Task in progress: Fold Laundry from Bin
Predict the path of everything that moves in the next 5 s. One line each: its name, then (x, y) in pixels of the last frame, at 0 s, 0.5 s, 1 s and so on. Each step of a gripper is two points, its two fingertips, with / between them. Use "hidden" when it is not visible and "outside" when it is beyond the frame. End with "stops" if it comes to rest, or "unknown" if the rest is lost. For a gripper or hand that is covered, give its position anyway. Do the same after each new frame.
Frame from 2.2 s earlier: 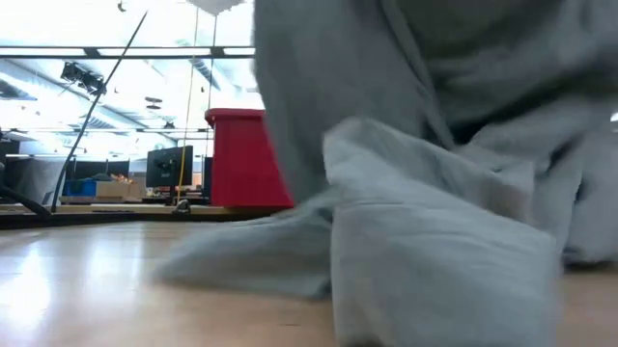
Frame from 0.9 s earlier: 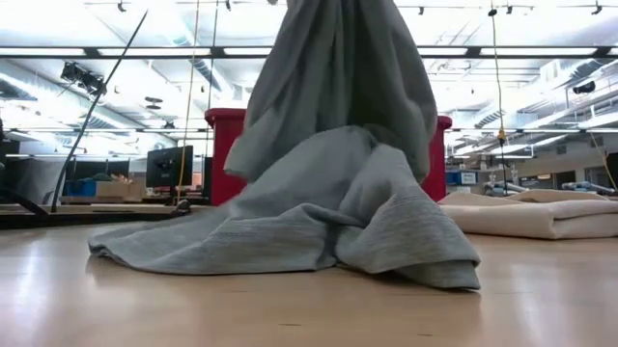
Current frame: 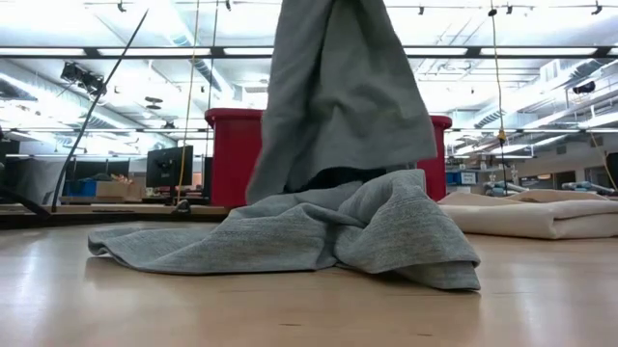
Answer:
gray T-shirt: (328, 154) (333, 149) (327, 149) (321, 149) (351, 153) (342, 173) (357, 159) (352, 161) (336, 165) (352, 140) (401, 125)
robot's left gripper: outside outside outside outside outside outside (271, 8)/(271, 7) (268, 1)/outside (263, 103)/(273, 87) (281, 66)/(305, 46) (318, 102)/(350, 91)
robot's right gripper: outside outside outside outside outside (363, 55)/(363, 55) outside outside outside outside outside

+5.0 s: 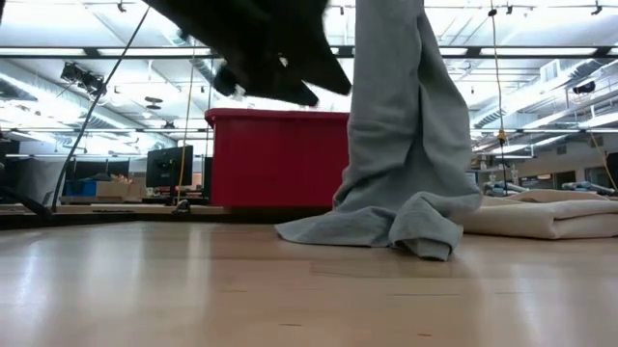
gray T-shirt: (401, 125) (398, 130) (315, 142) (272, 159) (295, 158) (312, 162) (319, 183) (327, 203) (331, 207) stops
robot's left gripper: (318, 102)/(350, 91) (345, 130)/(358, 131) outside (98, 18)/(96, 16) outside outside (144, 118)/(141, 118) (143, 214)/(141, 213) (182, 116)/(173, 106) (182, 115)/(144, 94) (162, 176)/(134, 188)
robot's right gripper: outside outside outside outside outside outside outside outside (571, 150)/(568, 153) (565, 148)/(562, 152) (561, 146)/(558, 150)

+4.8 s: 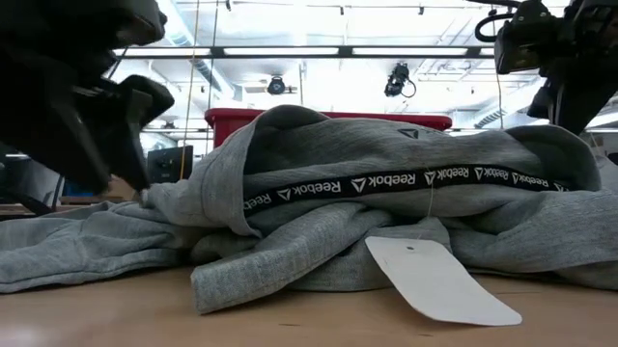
gray T-shirt: (333, 207) (333, 207) (333, 207) (318, 194) (287, 173) (274, 173) (274, 171) (280, 159) (307, 152) (333, 145) (289, 98)
robot's left gripper: (143, 186)/(104, 190) (155, 199)/(122, 219) (158, 207)/(135, 225) (171, 103)/(171, 104) outside outside outside outside outside outside outside
robot's right gripper: (562, 146)/(559, 150) (561, 145)/(557, 149) (554, 145)/(551, 148) (526, 144)/(520, 146) (522, 171)/(515, 168) (517, 227)/(493, 209) (504, 240)/(491, 231) (524, 132)/(523, 131) outside outside outside

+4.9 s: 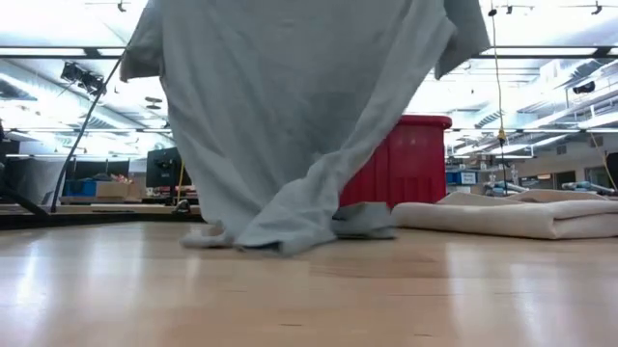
gray T-shirt: (295, 101) (275, 90) (275, 104) (290, 131) (345, 165) (348, 181) (353, 187) (364, 193) (372, 198) (372, 198) (368, 180)
robot's left gripper: outside outside outside outside outside outside outside (337, 37)/(337, 36) (337, 37)/(337, 36) (337, 37)/(337, 36) (335, 29)/(334, 27)

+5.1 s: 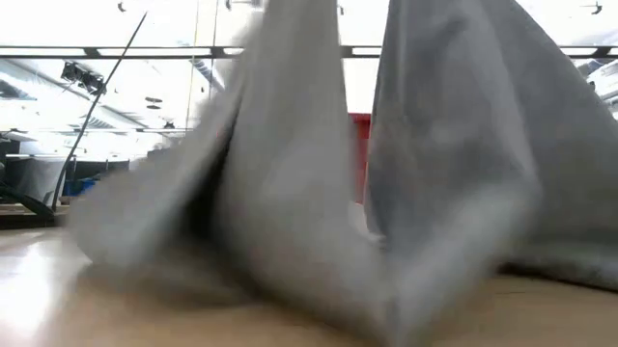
gray T-shirt: (367, 173) (341, 159) (315, 145) (290, 130) (277, 128) (290, 125) (307, 141) (294, 192) (306, 186) (328, 171) (345, 171)

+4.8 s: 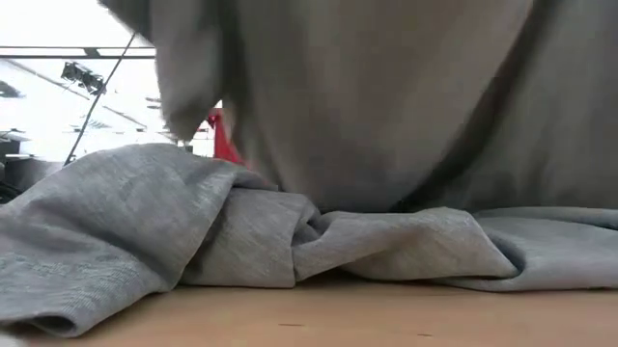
gray T-shirt: (343, 164) (344, 173) (325, 145) (309, 126) (309, 164) hidden hidden (521, 77) (502, 100) (481, 122) (375, 156)

